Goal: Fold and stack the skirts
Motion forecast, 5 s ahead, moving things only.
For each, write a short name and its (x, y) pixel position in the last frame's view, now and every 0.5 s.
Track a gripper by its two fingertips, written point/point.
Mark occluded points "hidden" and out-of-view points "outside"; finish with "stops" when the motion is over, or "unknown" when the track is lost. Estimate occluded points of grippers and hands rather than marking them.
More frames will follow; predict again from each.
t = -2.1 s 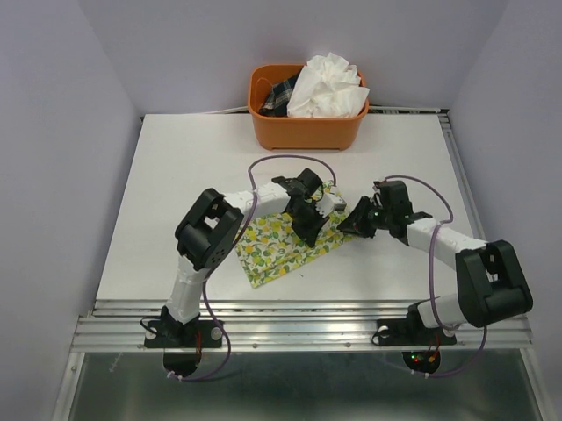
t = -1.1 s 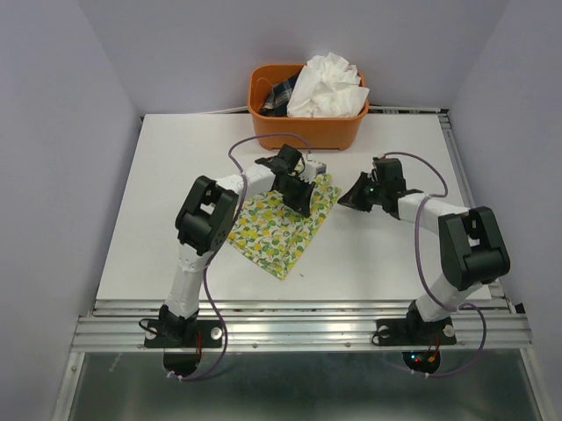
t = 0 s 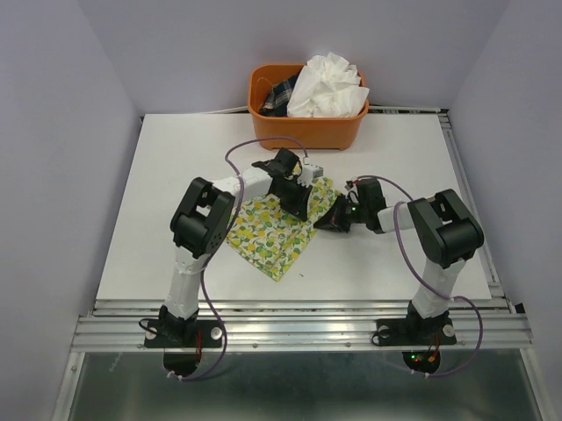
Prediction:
lemon-print skirt: (281, 221) (280, 221) (281, 222) (281, 222) (281, 222) (280, 221) (278, 220) (277, 220) (269, 227) (269, 234) (297, 226)
robot's left gripper: (307, 220)/(307, 220) (309, 223)/(309, 223) (317, 228)/(317, 228) (317, 228)/(317, 228) (316, 227)/(316, 227) (315, 227)/(315, 227) (300, 217)/(305, 220) (248, 199)/(255, 202) (192, 217)/(199, 217) (199, 233)/(201, 233) (269, 183)/(271, 183)
robot's right gripper: (316, 224)/(316, 224) (315, 224)/(315, 224) (315, 224)/(315, 224) (318, 223)/(318, 223) (321, 194)/(327, 195) (322, 194)/(327, 195) (315, 186)/(326, 186) (315, 180)/(330, 177) (314, 205)/(326, 204) (321, 236)/(333, 238) (342, 181)/(361, 178)

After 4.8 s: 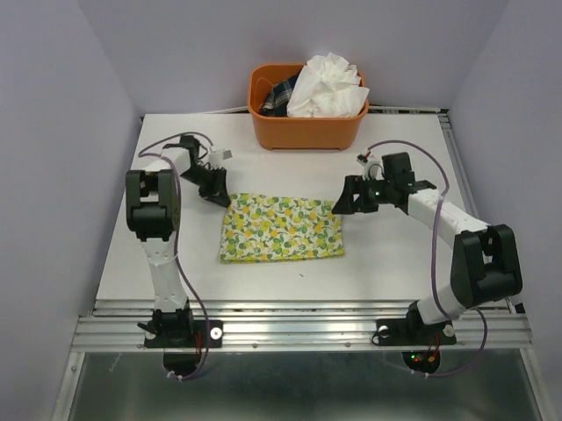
lemon-print skirt: (281, 228) (320, 223) (318, 228) (309, 228) (306, 225) (306, 224) (313, 225) (313, 224) stops
white skirt: (328, 89) (339, 89) stops
orange bin: (308, 106) (322, 106) stops
dark plaid skirt: (307, 96) (322, 95) stops
robot's left gripper: (230, 205)/(231, 205) (275, 177)/(279, 179) (242, 201)/(245, 202) (258, 222)/(260, 222) (257, 193)/(259, 193) (291, 235)/(291, 235) (293, 243)/(293, 243) (278, 209)/(286, 222) (281, 262)/(278, 280) (306, 251)/(304, 266) (304, 263)/(304, 264)
robot's right gripper: (332, 210)/(348, 209) (350, 191)/(368, 187) (353, 232)/(363, 231) (336, 250)/(345, 250) (332, 246)/(342, 247) (323, 237)/(329, 235) (323, 266)/(329, 268) (313, 226)/(320, 226) (314, 233)/(321, 232) stops

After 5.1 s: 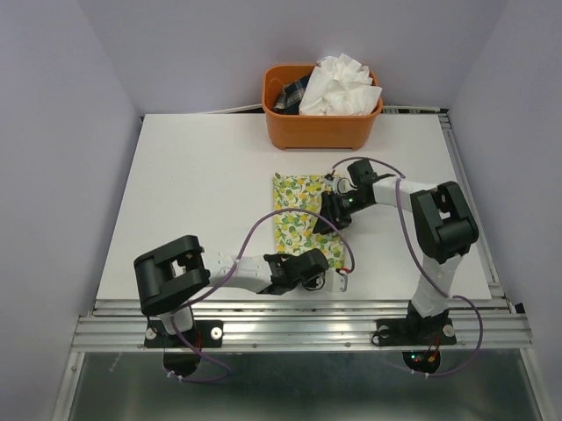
lemon-print skirt: (308, 223) (310, 224) (307, 230) (309, 239) (309, 247) (304, 251) (305, 251) (308, 247) stops
robot's left gripper: (305, 264)/(305, 264) (303, 263)/(303, 263) (307, 266)/(307, 267) (310, 275)/(310, 275) (314, 255)/(314, 255) (305, 232)/(305, 233) (296, 243)/(296, 243) (300, 241)/(300, 241) (304, 238)/(304, 238) stops
robot's right gripper: (314, 231)/(321, 233) (328, 243)/(332, 247) (326, 218)/(332, 221) (313, 197)/(321, 196) (304, 221)/(309, 219) (303, 230)/(307, 228) (303, 224)/(313, 221) (314, 214)/(324, 212) (331, 196)/(341, 190) (304, 256)/(313, 237) (313, 244)/(318, 235)

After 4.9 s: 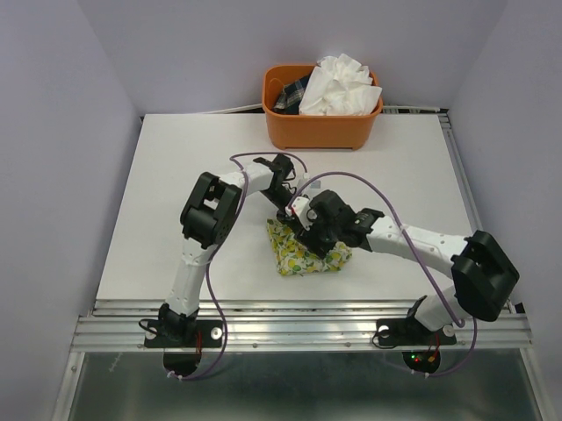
lemon-print skirt: (309, 245) (309, 245) (313, 240) (314, 238) (315, 235) (317, 231) (320, 224) (321, 219) (330, 214) (374, 200) (404, 171)
robot's left gripper: (304, 238)/(304, 238) (303, 237)/(303, 238) (305, 236)/(305, 236) (298, 230)/(300, 232) (290, 219)/(295, 224) (291, 218)/(291, 218) (293, 211)/(293, 211) (291, 193)/(298, 197) (235, 156)/(260, 163) (231, 161)/(256, 171) (238, 169)/(261, 180)
robot's right gripper: (309, 250)/(318, 234) (319, 231)/(319, 230) (338, 223)/(339, 223) (334, 225)/(335, 225) (337, 217)/(339, 218) (337, 217)/(344, 218) (342, 206)/(357, 207) (327, 191)/(344, 183) (315, 233)/(336, 222) (373, 212)/(397, 206) (397, 179)/(419, 171)

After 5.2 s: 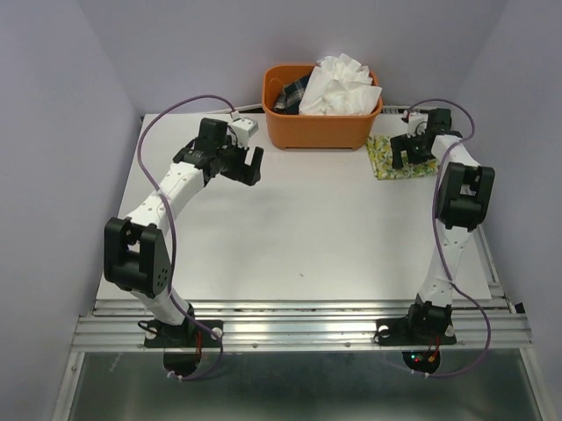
white skirt: (339, 89) (339, 89) (339, 89) (339, 89) (338, 88) (339, 82) (357, 67) (351, 144) (337, 199) (329, 219) (328, 221)
robot's left gripper: (236, 167)/(259, 177) (231, 159)/(254, 168) (223, 137)/(249, 148) (216, 152)/(242, 164) (212, 153)/(239, 164) (208, 153)/(236, 164) (193, 146)/(220, 151) (206, 142)/(228, 151) (213, 178)/(230, 191) (261, 219)/(269, 236) (265, 207)/(272, 222)
robot's right gripper: (396, 167)/(419, 161) (399, 163)/(422, 158) (387, 99)/(416, 88) (333, 111)/(357, 105) (345, 103)/(347, 102) (356, 48)/(356, 48) outside (376, 31)/(376, 31) (347, 162)/(347, 162) (338, 173)/(359, 171) (325, 203)/(329, 185)

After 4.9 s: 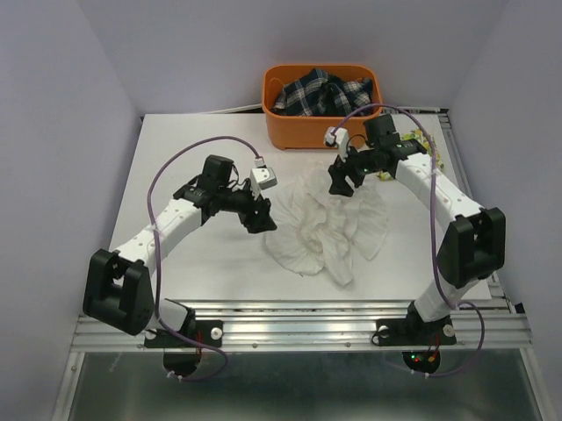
white skirt: (328, 221) (328, 221) (328, 221) (328, 221) (328, 221) (328, 221) (329, 219) (332, 219) (334, 219) (332, 215) (326, 204)
robot's left gripper: (270, 210)/(277, 226) (255, 210)/(263, 223) (254, 212)/(263, 225) (254, 211)/(263, 225) (254, 211)/(263, 225) (254, 210)/(262, 224) (271, 204)/(278, 222) (289, 210)/(292, 232) (300, 213)/(301, 234) (302, 222)/(302, 222) (268, 160)/(268, 160)
robot's right gripper: (329, 192)/(336, 175) (320, 222)/(316, 202) (330, 221)/(321, 200) (326, 205)/(319, 188) (333, 213)/(325, 197) (327, 208)/(327, 208) (334, 181)/(334, 181) (345, 187)/(345, 187) (346, 187)/(346, 187) (348, 180)/(348, 180) (362, 168)/(362, 168)

